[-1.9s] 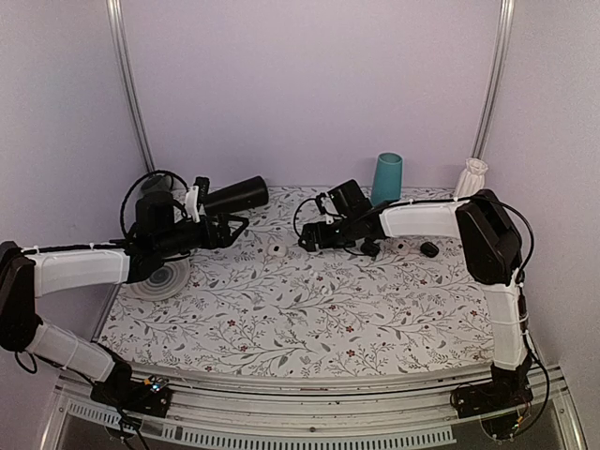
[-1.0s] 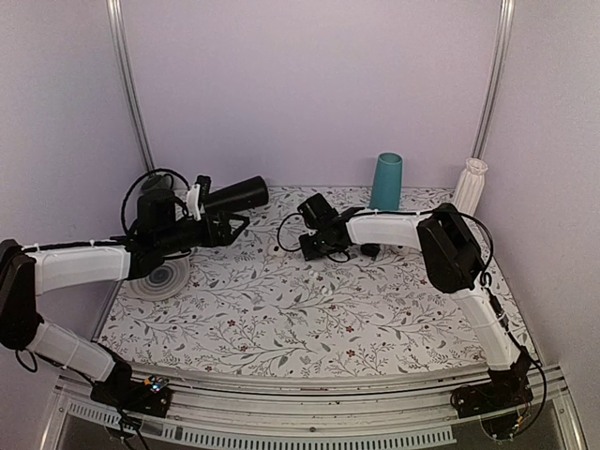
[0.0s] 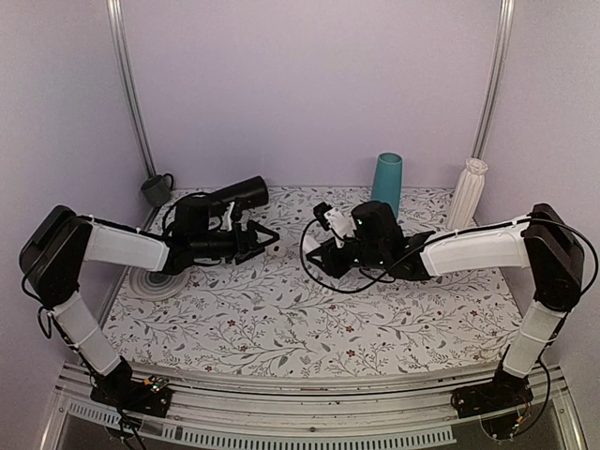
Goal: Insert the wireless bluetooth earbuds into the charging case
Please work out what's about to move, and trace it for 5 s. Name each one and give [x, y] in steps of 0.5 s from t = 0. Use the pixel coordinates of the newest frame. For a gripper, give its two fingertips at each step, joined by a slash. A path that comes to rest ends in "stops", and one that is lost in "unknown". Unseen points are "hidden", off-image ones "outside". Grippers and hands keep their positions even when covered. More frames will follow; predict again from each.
white earbud charging case: [312, 247] [309, 236] [302, 230] [303, 224] [307, 226] [309, 233] [297, 232] [294, 222] [305, 215] [305, 211] [308, 216]
robot's left gripper: [265, 248]/[278, 238] [283, 241]/[289, 235] [287, 230]/[289, 228] [273, 199]/[275, 220] [272, 204]/[280, 237] [284, 209]/[288, 247] [288, 211]/[291, 249] [276, 201]/[285, 220] [276, 184]/[283, 188] [289, 201]/[294, 201] [294, 211]/[297, 209]
robot's right gripper: [309, 256]/[319, 249] [304, 245]/[314, 235] [303, 238]/[315, 226] [312, 229]/[314, 220] [324, 238]/[314, 236] [323, 242]/[313, 243] [307, 243]/[302, 242] [294, 235]/[301, 224] [302, 229]/[313, 215] stops

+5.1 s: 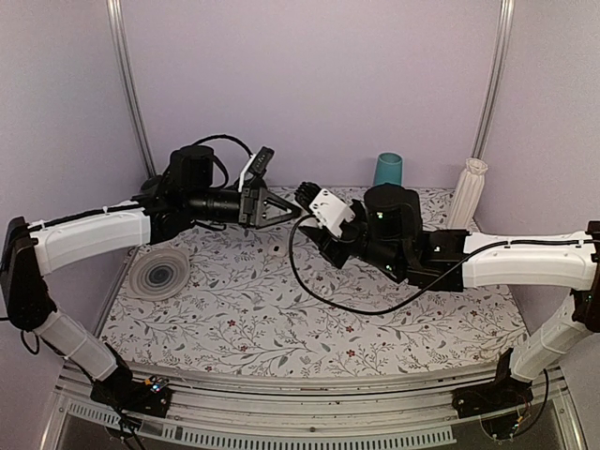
white earbud charging case: [309, 217] [306, 215] [287, 201] [286, 196] [291, 206] [291, 208] [293, 212] [295, 210] [286, 208] [275, 204] [274, 205]
robot's left gripper: [295, 213]/[298, 212] [300, 214]/[302, 213] [271, 192]/[273, 198] [279, 195]/[279, 201] [285, 206]/[284, 212] [284, 209]/[283, 215] [286, 216]/[284, 222] [290, 211]/[290, 216] [276, 212]/[278, 216] [266, 208]/[268, 211] [266, 209]/[268, 212]
robot's right gripper: [301, 227]/[313, 211] [300, 229]/[316, 209] [306, 223]/[334, 194] [308, 221]/[321, 198] [304, 215]/[316, 196] [306, 212]/[317, 196] [310, 205]/[323, 191] [311, 208]/[323, 194] [327, 224]/[345, 215] [328, 273]/[343, 268] [314, 274]/[325, 271]

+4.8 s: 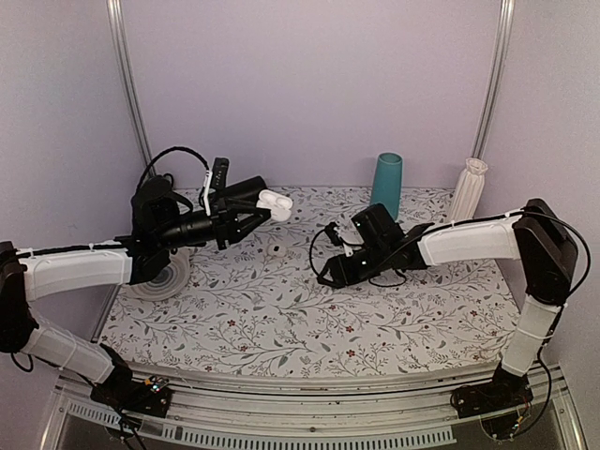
robot's right gripper: [320, 279]/[333, 276] [309, 272]/[319, 271] [308, 274]/[316, 272] [305, 272]/[313, 270] [306, 276]/[314, 274] [306, 274]/[314, 272] [306, 273]/[315, 271] [309, 268]/[318, 266] [312, 269]/[320, 267] stops

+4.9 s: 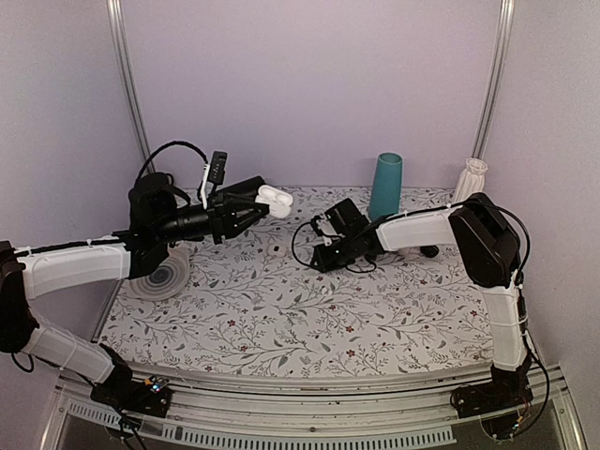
white earbud charging case: [274, 202] [275, 201] [275, 201] [268, 202] [273, 213] [282, 230] [288, 240] [287, 239] [286, 240] [286, 237] [285, 235]
white wireless earbud: [314, 273] [314, 273] [315, 272] [319, 250] [326, 215] [306, 211] [283, 229] [281, 230] [277, 233] stops
robot's left gripper: [265, 205]/[267, 208] [266, 204]/[267, 207] [266, 204]/[267, 207] [260, 206]/[260, 209] [265, 217]/[265, 221] [276, 235]/[274, 243] [281, 241]/[279, 249] [281, 239]/[278, 246] stops
robot's right gripper: [313, 265]/[320, 263] [315, 264]/[319, 263] [315, 265]/[317, 264] [322, 246]/[323, 246] [328, 208]/[329, 208] [310, 210]/[310, 209] [285, 227]/[285, 225] [284, 231]/[284, 230] [277, 234]/[278, 232] [275, 231]/[275, 229] [273, 231]/[276, 224]

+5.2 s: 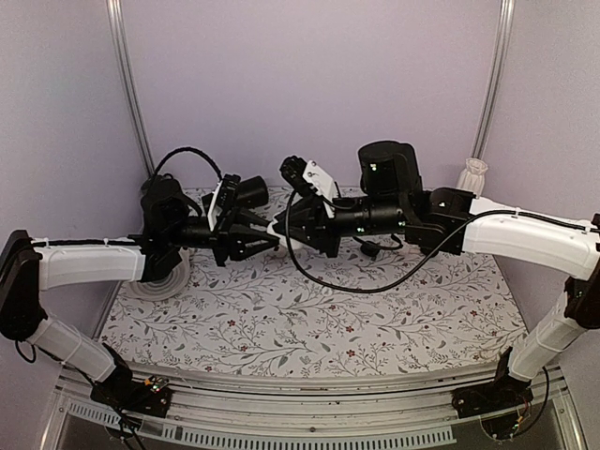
white earbud charging case: [285, 233] [284, 231] [285, 230] [283, 230] [279, 232] [276, 234] [274, 231] [274, 224] [270, 215] [266, 209] [264, 207]
white wireless earbud: [275, 228] [277, 224] [278, 225] [276, 225] [272, 228] [269, 230] [268, 229] [267, 222] [263, 213] [259, 208] [256, 206]
robot's left gripper: [280, 233]/[278, 241] [279, 231]/[277, 238] [280, 230]/[278, 237] [279, 230]/[278, 237] [273, 232]/[271, 239] [270, 234]/[269, 240] [268, 233]/[267, 240] [267, 227]/[267, 233] [262, 217]/[262, 223] [257, 210]/[258, 216] [255, 210]/[256, 216]
robot's right gripper: [273, 229]/[276, 222] [280, 217]/[282, 212] [282, 220]/[283, 218] [281, 225]/[282, 224] [275, 230]/[276, 229] [272, 231]/[272, 229] [272, 230]/[274, 227] [294, 206]/[297, 201] [317, 239]/[330, 227] [317, 271]/[330, 262] [311, 286]/[322, 281]

